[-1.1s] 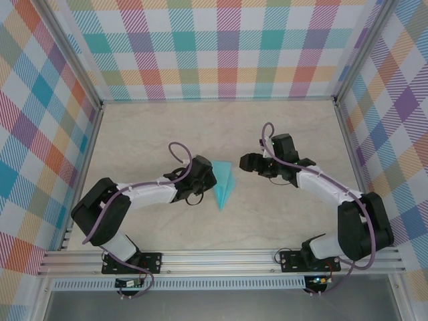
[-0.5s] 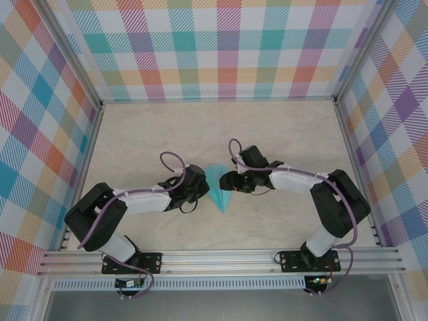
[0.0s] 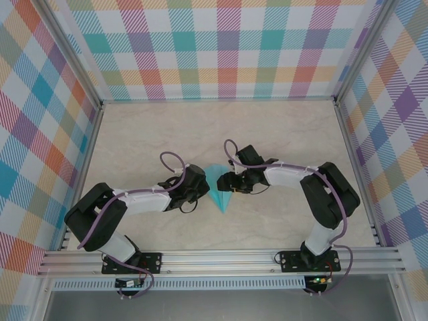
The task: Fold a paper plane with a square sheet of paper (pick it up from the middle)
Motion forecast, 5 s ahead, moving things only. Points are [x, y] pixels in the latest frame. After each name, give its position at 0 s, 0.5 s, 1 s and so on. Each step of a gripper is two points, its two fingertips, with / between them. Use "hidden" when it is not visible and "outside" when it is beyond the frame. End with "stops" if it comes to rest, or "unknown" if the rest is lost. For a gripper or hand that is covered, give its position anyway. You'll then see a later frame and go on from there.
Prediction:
turquoise paper plane: [219, 185] [218, 185] [218, 185] [221, 184] [227, 181] [223, 173] [207, 151] [204, 147] stops
robot's left gripper: [205, 185]/[205, 185] [206, 185]/[206, 185] [207, 183]/[207, 183] [196, 186]/[203, 181] [170, 188]/[190, 177] [163, 191]/[185, 180] [156, 191]/[178, 179] [153, 191]/[175, 178] [151, 189]/[174, 177] [134, 157]/[159, 146] [114, 177]/[137, 165]
robot's right gripper: [218, 189]/[230, 190] [214, 194]/[224, 195] [215, 194]/[223, 194] [222, 194]/[223, 194] [230, 188]/[232, 188] [231, 190]/[232, 190] [211, 160]/[212, 160] [206, 155]/[208, 155] [204, 154]/[210, 154] [234, 115]/[255, 117] [299, 150]/[323, 160]

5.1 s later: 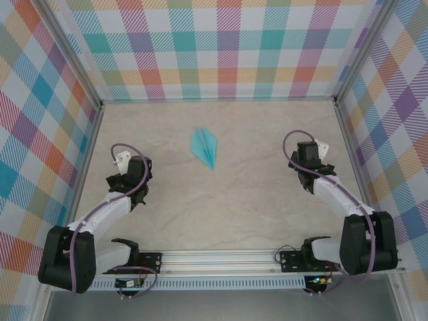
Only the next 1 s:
robot's left gripper: [114, 177]/[137, 166] [130, 164]/[153, 160] [134, 163]/[156, 160]
robot's right gripper: [300, 158]/[323, 167] [288, 154]/[311, 157] [284, 154]/[306, 155]

